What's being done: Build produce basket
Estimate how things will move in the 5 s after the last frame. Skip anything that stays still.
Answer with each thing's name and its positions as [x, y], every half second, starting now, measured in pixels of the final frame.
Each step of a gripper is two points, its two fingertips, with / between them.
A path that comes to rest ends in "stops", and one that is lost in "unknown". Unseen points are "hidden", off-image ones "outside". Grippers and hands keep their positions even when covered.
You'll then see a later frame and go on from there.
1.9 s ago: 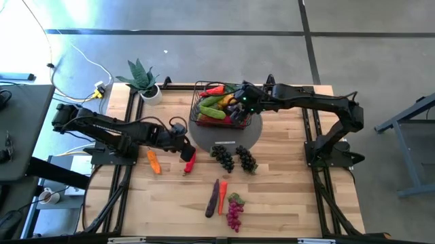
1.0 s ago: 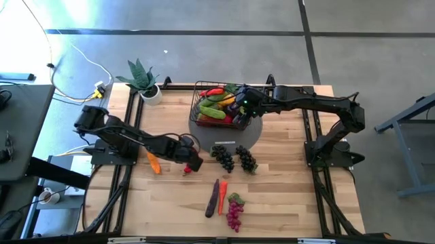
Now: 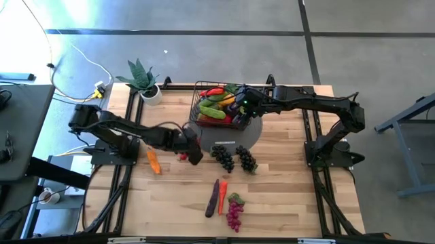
red chili pepper: [190, 148] [200, 108] [202, 98] [204, 89] [207, 92] stops
robot's left gripper: [194, 146]/[196, 149] [200, 112]/[202, 115] [202, 90]/[204, 93] [208, 86]/[210, 90] [211, 90]/[214, 95] [209, 86]/[213, 94] [199, 84]/[204, 92] [193, 114]/[196, 121] [188, 127]/[191, 134] [182, 132]/[185, 139] [181, 132]/[185, 140]
robot's right gripper: [237, 116]/[243, 108] [236, 115]/[243, 108] [236, 114]/[244, 108] [235, 117]/[243, 112] [234, 118]/[243, 113] [233, 125]/[241, 119] [232, 135]/[240, 128] [232, 153]/[241, 151] [228, 176]/[237, 174] [220, 190]/[230, 188] [220, 189]/[230, 189]

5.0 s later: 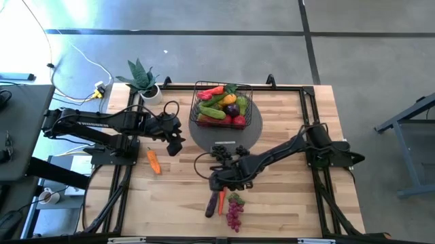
slim red-orange carrot: [222, 196] [223, 196] [226, 196] [213, 184] [206, 145] [203, 114] [201, 106] [201, 108] stops
robot's right gripper: [220, 189]/[230, 188] [221, 187]/[231, 187] [225, 187]/[229, 187] [213, 174]/[216, 174] [206, 138]/[209, 138] [201, 99]/[204, 98] [200, 91]/[203, 91] [203, 99]/[206, 99] [201, 97]/[208, 96] [202, 102]/[210, 100] [197, 107]/[205, 105]

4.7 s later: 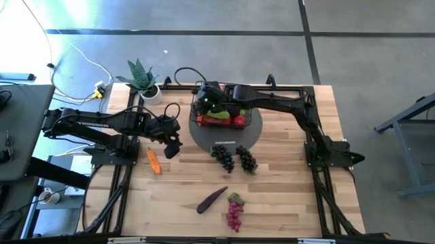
robot's left gripper: [179, 136]/[182, 144] [180, 143]/[183, 152] [184, 153]/[187, 162] [190, 161]/[193, 170] [200, 170]/[204, 179] [205, 179]/[207, 189] [210, 175]/[213, 186] [211, 186]/[214, 197] [212, 187]/[215, 198] [212, 189]/[215, 199] [210, 190]/[211, 198]
robot's right gripper: [200, 106]/[208, 104] [196, 106]/[204, 103] [204, 121]/[212, 117] [219, 124]/[227, 118] [221, 119]/[229, 114] stops

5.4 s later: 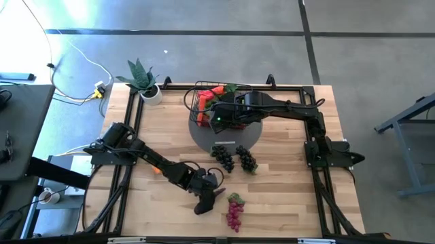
long purple carrot: [209, 200] [204, 196] [199, 189] [198, 166] [197, 131] [198, 106] [199, 96] [197, 102] stops
robot's left gripper: [209, 192]/[211, 200] [206, 189]/[208, 198] [205, 188]/[205, 191] [206, 164]/[206, 168] [206, 130]/[207, 133] [208, 100]/[209, 103] [202, 90]/[204, 91] [202, 92]/[204, 93] [200, 91]/[205, 93] [199, 86]/[205, 90] [192, 83]/[198, 89]
robot's right gripper: [223, 120]/[231, 115] [223, 121]/[231, 117] [223, 121]/[232, 116] [226, 119]/[235, 116] [229, 111]/[239, 108] [230, 108]/[239, 105] [233, 101]/[241, 97] [237, 94]/[244, 88] [238, 94]/[245, 87] [239, 92]/[246, 86] [235, 101]/[243, 95]

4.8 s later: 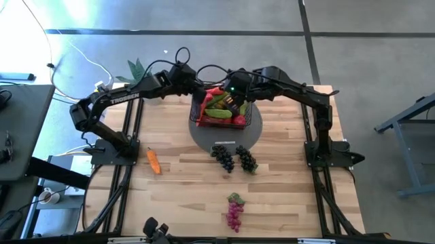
robot's left gripper: [197, 84]/[203, 88] [183, 89]/[189, 94] [172, 108]/[176, 115] [162, 133]/[160, 142] [158, 148]/[152, 156] [157, 161]/[149, 167] [158, 162]/[150, 168] [159, 164]/[152, 169] [160, 164]/[158, 166] [165, 163]/[163, 164] [176, 155]/[175, 156]
robot's right gripper: [237, 96]/[245, 91] [233, 105]/[242, 101] [231, 115]/[239, 111] [230, 125]/[238, 119] [230, 127]/[237, 121] [230, 129]/[237, 123] [230, 129]/[237, 123] [230, 129]/[237, 123] [230, 129]/[237, 123] [229, 133]/[237, 127] [229, 138]/[237, 132]

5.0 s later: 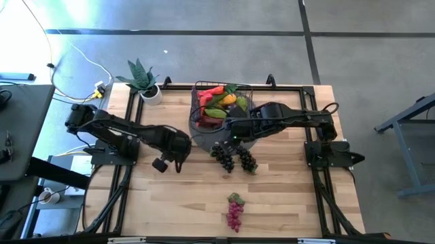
robot's left gripper: [176, 155]/[175, 156] [191, 137]/[191, 138] [206, 112]/[206, 114] [209, 96]/[210, 97] [210, 97]/[211, 98] [209, 91]/[213, 94] [212, 87]/[215, 92] [207, 80]/[209, 86] [199, 70]/[202, 78] stops
robot's right gripper: [229, 138]/[237, 132] [231, 144]/[239, 139] [231, 142]/[239, 137] [230, 135]/[239, 130] [231, 132]/[239, 127] [231, 132]/[239, 127] [230, 145]/[238, 139] [231, 152]/[239, 147] [243, 157]/[250, 150] [249, 154]/[256, 149] [242, 154]/[249, 150]

